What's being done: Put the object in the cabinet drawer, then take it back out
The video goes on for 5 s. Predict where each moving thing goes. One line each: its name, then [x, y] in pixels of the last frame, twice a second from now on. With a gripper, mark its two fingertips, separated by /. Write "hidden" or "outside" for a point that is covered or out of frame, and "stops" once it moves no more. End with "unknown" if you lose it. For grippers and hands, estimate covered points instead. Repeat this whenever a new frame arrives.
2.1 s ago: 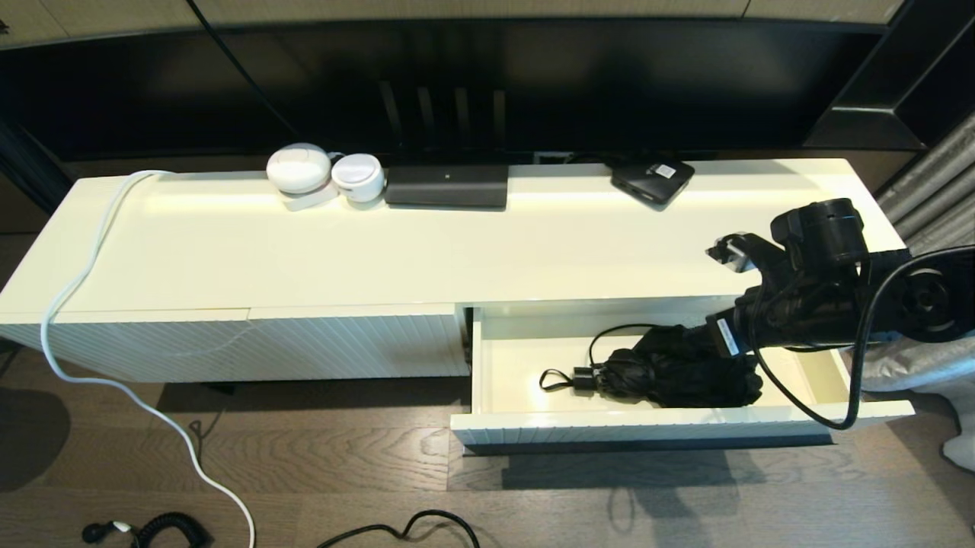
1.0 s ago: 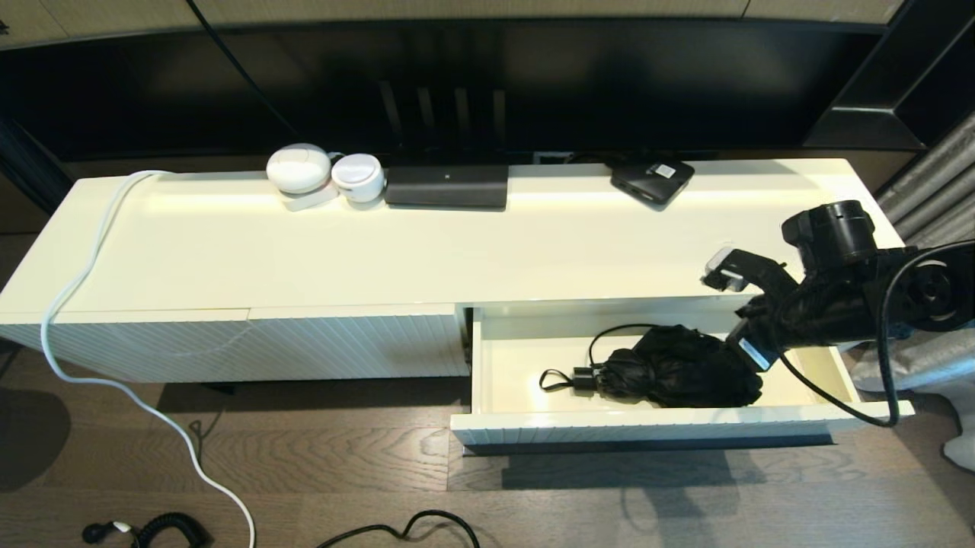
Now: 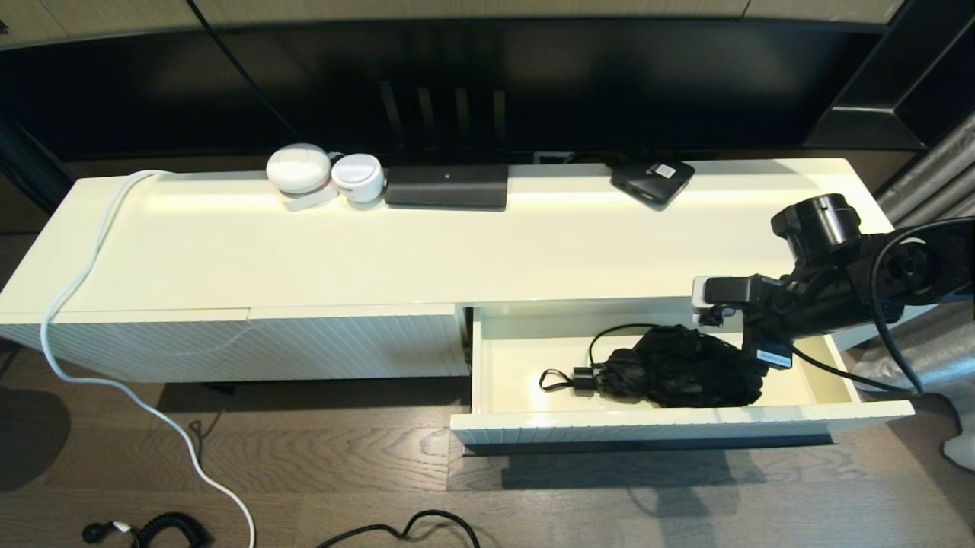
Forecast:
robot's right gripper: [719, 370]/[725, 304] [719, 377]/[721, 311] [716, 387]/[714, 320] [722, 395]/[716, 329] [714, 392]/[709, 329] [707, 388]/[702, 326] [699, 386]/[695, 326] [698, 386]/[694, 328] [695, 389]/[692, 332] [692, 376]/[691, 348] [694, 372]/[694, 363]

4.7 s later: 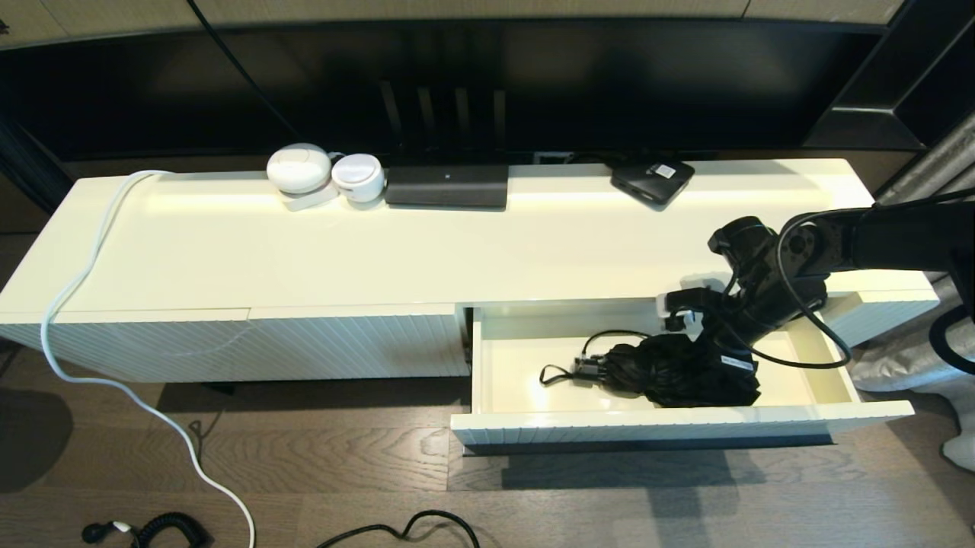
black folded umbrella: [676, 371] [684, 368] [701, 355] [728, 331] [755, 306] [764, 260] [758, 195] [691, 163] [652, 201] [669, 229] [670, 238]
black USB cable: [620, 341] [623, 334] [625, 327] hidden [668, 326] [680, 285] [669, 218] [628, 189] [605, 221] stops
robot's right gripper: [692, 368]/[692, 358] [698, 372]/[697, 364] [706, 346]/[706, 338] [724, 313]/[725, 305] [747, 283]/[749, 273] [768, 244]/[771, 233] [766, 161]/[771, 149] [699, 120]/[705, 107] [654, 168]/[659, 158] [677, 202]/[681, 194] [676, 226]/[688, 203]

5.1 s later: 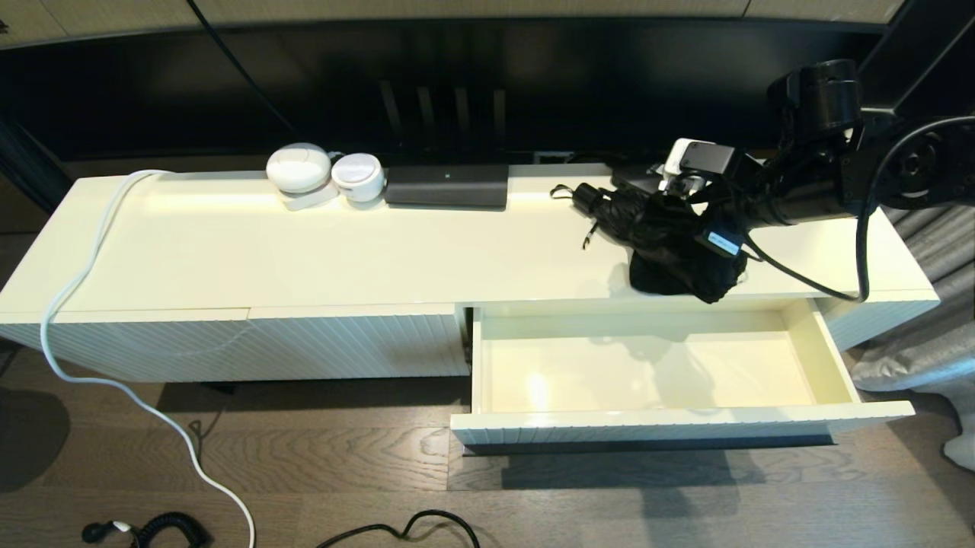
robot's right gripper: [675, 229]/[689, 201] [685, 233]/[713, 178] [750, 306]/[776, 231] [785, 391]/[785, 389] [796, 523]/[796, 520] [738, 541]/[737, 538] [685, 498]/[685, 495] [675, 470]/[676, 468] [669, 449]/[669, 447] [664, 429]/[664, 427] [656, 410]/[656, 408]

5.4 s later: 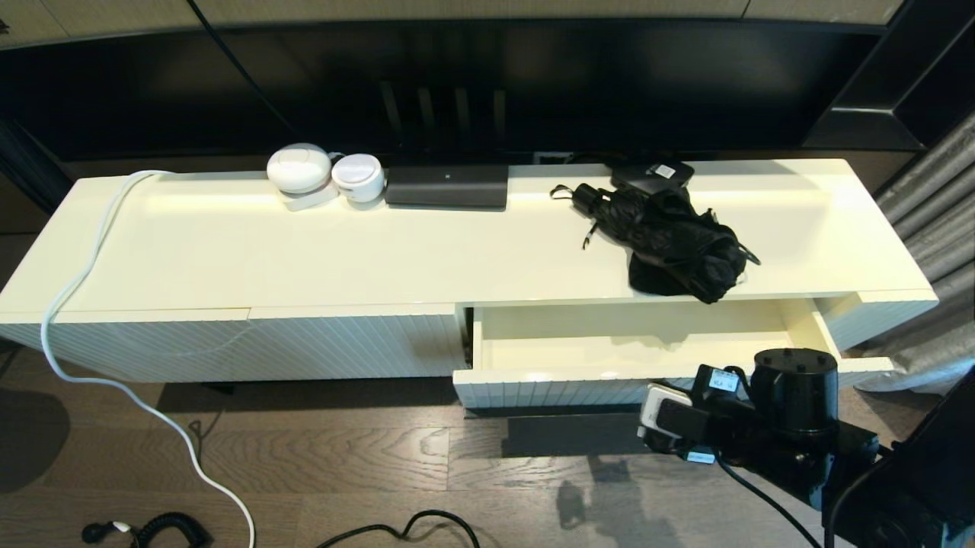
white cabinet drawer: [658, 355] [654, 345] [652, 339] [650, 334] stops
robot's right gripper: [653, 392]/[653, 390] [643, 371]/[643, 370] [636, 354]/[637, 353] [637, 341]/[637, 340] [630, 334]/[630, 333] [630, 330]/[630, 329] [649, 340]/[649, 339] [745, 340]/[747, 339] [954, 423]/[956, 421] outside outside

